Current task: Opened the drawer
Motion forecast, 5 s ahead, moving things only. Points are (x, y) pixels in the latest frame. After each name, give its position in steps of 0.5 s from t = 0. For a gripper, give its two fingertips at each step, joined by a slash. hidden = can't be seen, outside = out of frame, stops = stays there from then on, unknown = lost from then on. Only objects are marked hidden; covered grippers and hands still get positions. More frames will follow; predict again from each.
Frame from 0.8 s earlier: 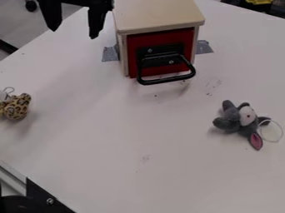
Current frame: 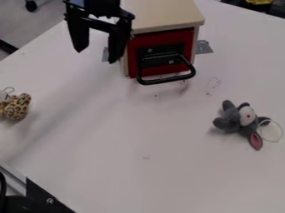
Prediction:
red wooden drawer with black handle: (161, 53) (161, 53) (161, 53) (161, 53) (161, 53) (161, 53) (161, 53) (163, 59) (166, 66) (168, 70) (169, 74)
black robot gripper: (79, 51)/(112, 62) (108, 56)/(134, 71) (138, 61)/(157, 80) (152, 66)/(166, 86) (154, 73)/(165, 92) (157, 78)/(163, 92) (159, 82)/(162, 92) (165, 94)/(166, 102) (170, 107)/(171, 116) (172, 116)/(173, 125) (173, 124)/(174, 134)

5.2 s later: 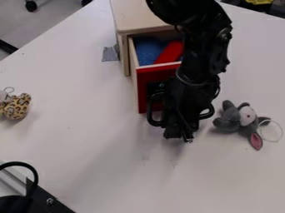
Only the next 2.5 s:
black robot gripper: (172, 126)/(174, 136) (172, 106)/(184, 126) (173, 58)/(196, 84) (157, 20)/(181, 39) (147, 4)/(174, 22) (135, 0)/(164, 15)

